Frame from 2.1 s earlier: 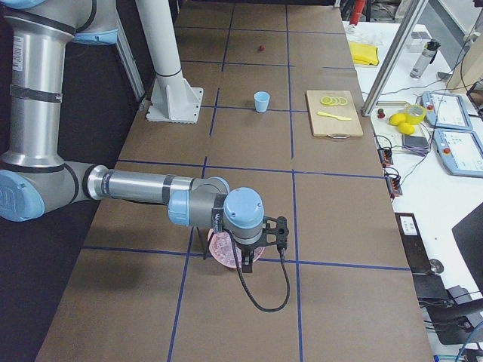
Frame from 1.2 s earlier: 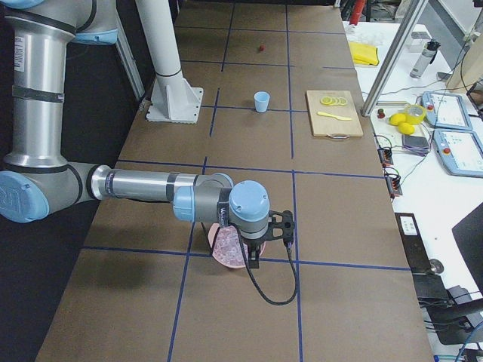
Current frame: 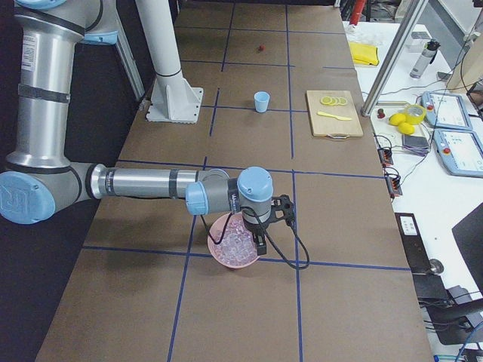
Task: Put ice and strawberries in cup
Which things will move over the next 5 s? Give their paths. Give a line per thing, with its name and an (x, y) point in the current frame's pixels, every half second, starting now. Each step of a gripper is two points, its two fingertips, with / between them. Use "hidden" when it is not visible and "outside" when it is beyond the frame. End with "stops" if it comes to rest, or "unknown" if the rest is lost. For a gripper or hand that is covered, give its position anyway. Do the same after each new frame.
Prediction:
clear ice cube: (251, 247) hidden hidden hidden hidden hidden hidden (251, 247) (258, 228) (271, 193) (284, 157)
robot's right gripper: (254, 224)/(260, 249) (247, 227)/(254, 249) (245, 227)/(252, 247) (243, 229)/(251, 248) (241, 232)/(249, 249) (241, 234)/(248, 251) (241, 236)/(248, 250) (243, 241)/(245, 247) (247, 235)/(249, 240) (255, 204)/(257, 209) (281, 158)/(283, 163)

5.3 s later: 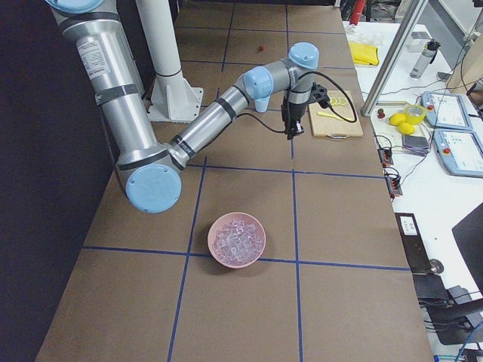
clear ice cube: (291, 138) (276, 102) (265, 89) (261, 90) (260, 93) hidden hidden hidden hidden hidden hidden
robot's right gripper: (287, 132)/(289, 137) (273, 97)/(274, 101) (263, 85)/(263, 88) (261, 88)/(261, 90) (260, 91)/(260, 93) (260, 88)/(260, 95) (266, 86)/(266, 97) (271, 98)/(273, 112) (263, 128)/(269, 143) (246, 163)/(255, 181) (234, 188)/(243, 208)

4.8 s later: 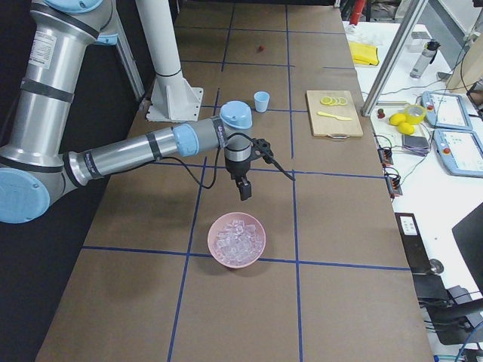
clear ice cube: (234, 243) (234, 243) (234, 243) (234, 243) (234, 243) (234, 243) (234, 243) (234, 243) (234, 243) (234, 241) (239, 224)
robot's right gripper: (235, 180)/(244, 199) (232, 202)/(240, 221) (230, 214)/(237, 232) (231, 222)/(235, 234) (233, 225)/(237, 237) (231, 227)/(235, 239) (228, 229)/(233, 242) (228, 230)/(232, 242) (228, 231)/(232, 242) (228, 233)/(231, 243) (232, 225)/(234, 231)

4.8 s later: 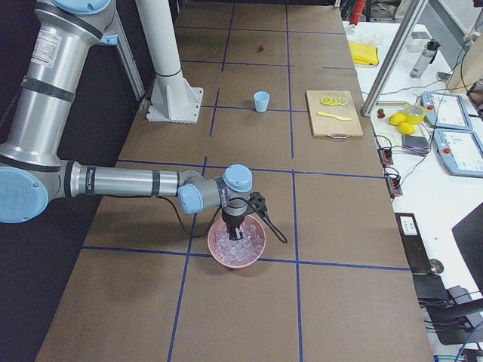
clear ice cube: (235, 239) (250, 190) (265, 141) (271, 113) (267, 104) (264, 95) (262, 90) (262, 90) hidden hidden hidden
robot's right gripper: (230, 232)/(232, 237) (236, 197)/(238, 203) (265, 138)/(267, 143) (269, 99)/(270, 102) (270, 87)/(270, 90) (262, 89)/(263, 91) (261, 89)/(261, 91) (261, 85)/(262, 92) (260, 83)/(262, 92) (262, 82)/(264, 92) (267, 97)/(269, 110)

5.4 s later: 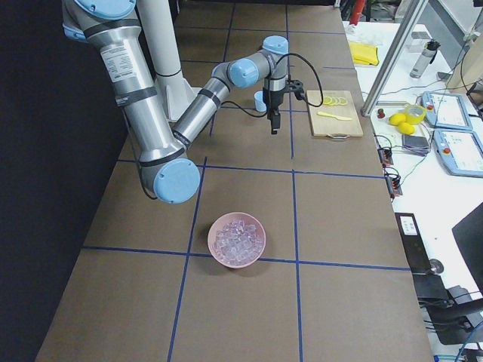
robot's right gripper: (270, 120)/(274, 134) (262, 162)/(271, 180) (245, 203)/(255, 223) (238, 223)/(248, 244) (237, 229)/(246, 246) (233, 235)/(242, 251) (231, 240)/(239, 254) (231, 242)/(239, 254) (232, 243)/(239, 255) (231, 245)/(238, 256) (233, 249)/(236, 254)

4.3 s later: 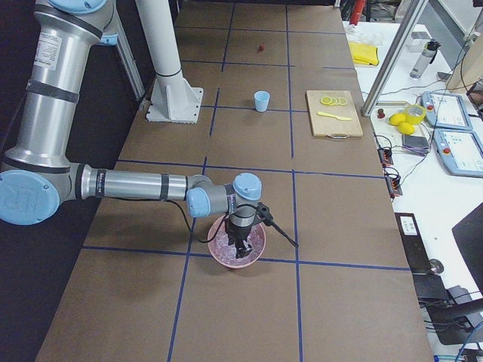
clear ice cube: hidden (240, 253) (241, 247) (254, 207) (270, 159) (279, 121) (273, 106) (267, 92) (265, 90) (265, 92) hidden
robot's right gripper: (231, 244)/(238, 256) (232, 246)/(238, 256) (235, 245)/(238, 250) (249, 206)/(252, 211) (276, 150)/(279, 154) (274, 110)/(276, 114) (267, 91)/(268, 94) (265, 86)/(265, 89) (265, 87)/(265, 90) (264, 90)/(264, 92) (263, 91)/(264, 95)

